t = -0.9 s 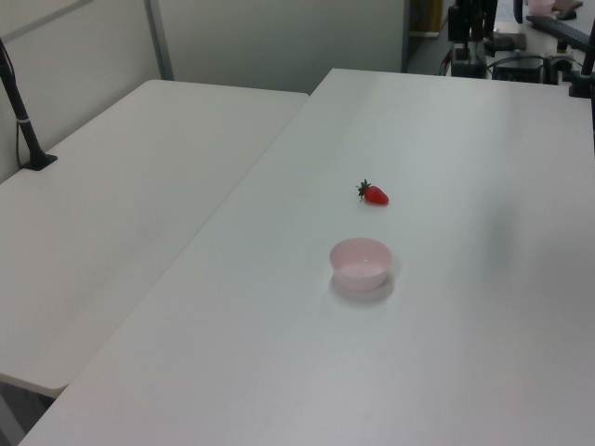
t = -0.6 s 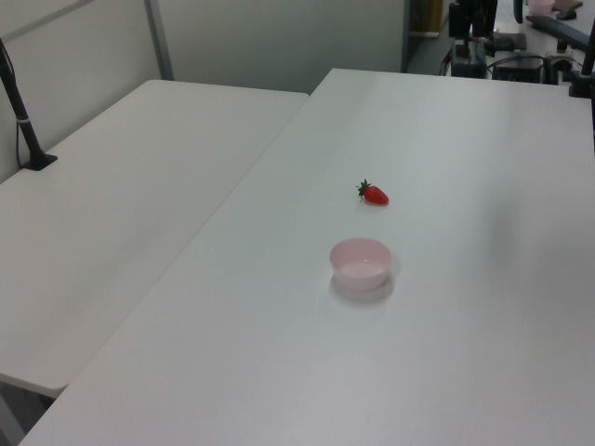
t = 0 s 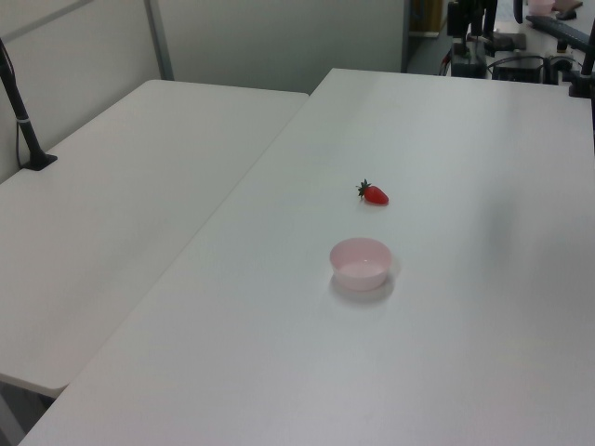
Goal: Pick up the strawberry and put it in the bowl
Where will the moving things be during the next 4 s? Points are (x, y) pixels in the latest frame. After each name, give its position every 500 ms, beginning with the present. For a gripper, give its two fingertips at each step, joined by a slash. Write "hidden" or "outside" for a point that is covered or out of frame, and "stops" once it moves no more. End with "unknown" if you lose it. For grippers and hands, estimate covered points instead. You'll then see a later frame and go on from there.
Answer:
red strawberry: (374, 194) (374, 194) (374, 194) (374, 194) (374, 195) (372, 199) (366, 208) (364, 247) (358, 271)
gripper: (477, 36)/(461, 54) (435, 67)/(420, 83) (383, 140)/(363, 157) (379, 178)/(361, 194) (379, 188)/(363, 201) (374, 195)/(363, 203) (366, 200)/(356, 211) (368, 241)/(357, 256) (367, 206)/(347, 233)

